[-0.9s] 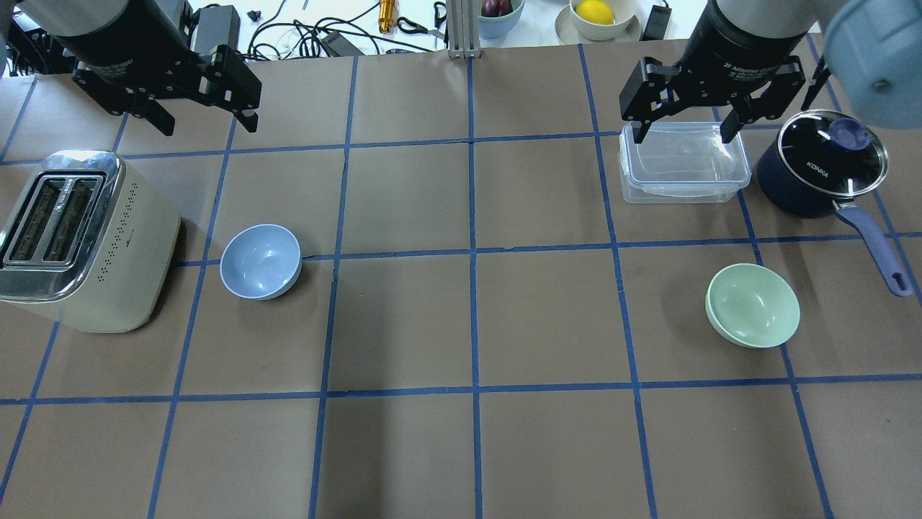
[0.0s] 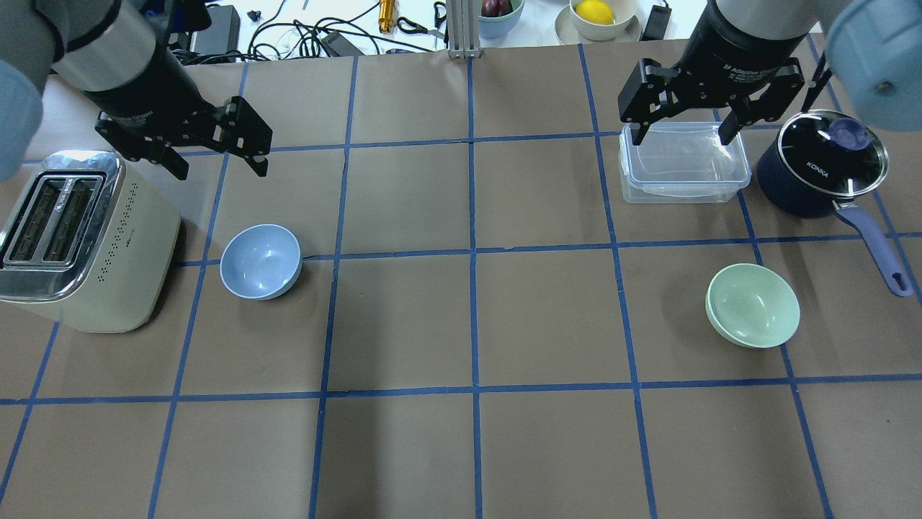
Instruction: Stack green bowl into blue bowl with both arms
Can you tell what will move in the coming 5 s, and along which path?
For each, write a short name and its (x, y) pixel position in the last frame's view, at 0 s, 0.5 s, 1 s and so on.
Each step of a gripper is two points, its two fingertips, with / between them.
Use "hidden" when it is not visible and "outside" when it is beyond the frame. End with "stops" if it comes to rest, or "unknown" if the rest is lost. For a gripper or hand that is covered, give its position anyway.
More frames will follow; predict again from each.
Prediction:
blue bowl: (261, 261) (262, 262) (263, 263) (264, 264) (334, 254) (436, 260) (475, 268) stops
green bowl: (752, 306) (752, 306) (752, 306) (752, 306) (752, 306) (752, 306) (752, 306) (752, 306) (752, 306) (754, 306) (722, 284)
robot's left gripper: (189, 173)/(263, 169) (250, 227)/(305, 223) (273, 255)/(320, 253) (294, 265)/(306, 264) (336, 244)/(339, 244) (479, 240)/(482, 239) (501, 254)/(503, 254) (495, 256)/(498, 255) (462, 208)/(500, 205) (329, 154)/(392, 144) (191, 149)/(264, 141)
robot's right gripper: (638, 137)/(718, 138) (638, 137)/(719, 138) (638, 139)/(718, 140) (638, 142)/(717, 142) (637, 146)/(716, 147) (657, 172)/(732, 168) (735, 231)/(801, 228) (781, 281)/(841, 282) (778, 303)/(828, 305) (792, 309)/(801, 310) (771, 288)/(774, 288)

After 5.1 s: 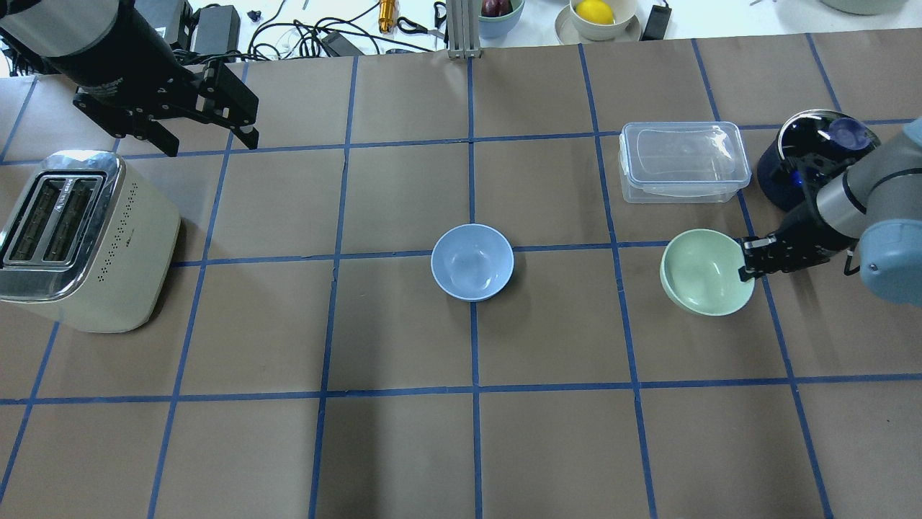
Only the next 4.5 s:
green bowl: (706, 272) (600, 240) (509, 239) (481, 259) stops
robot's left gripper: (180, 150)/(254, 143) (162, 145)/(237, 142) (160, 142)/(236, 138) (173, 144)/(249, 138) stops
robot's right gripper: (747, 275)/(750, 275) (642, 245)/(644, 245) (549, 247)/(551, 248) (524, 263)/(526, 263) (519, 265)/(523, 266) (512, 228)/(546, 234) (535, 160)/(603, 164) (592, 142)/(671, 139) (645, 147)/(726, 149) (650, 153)/(734, 156)

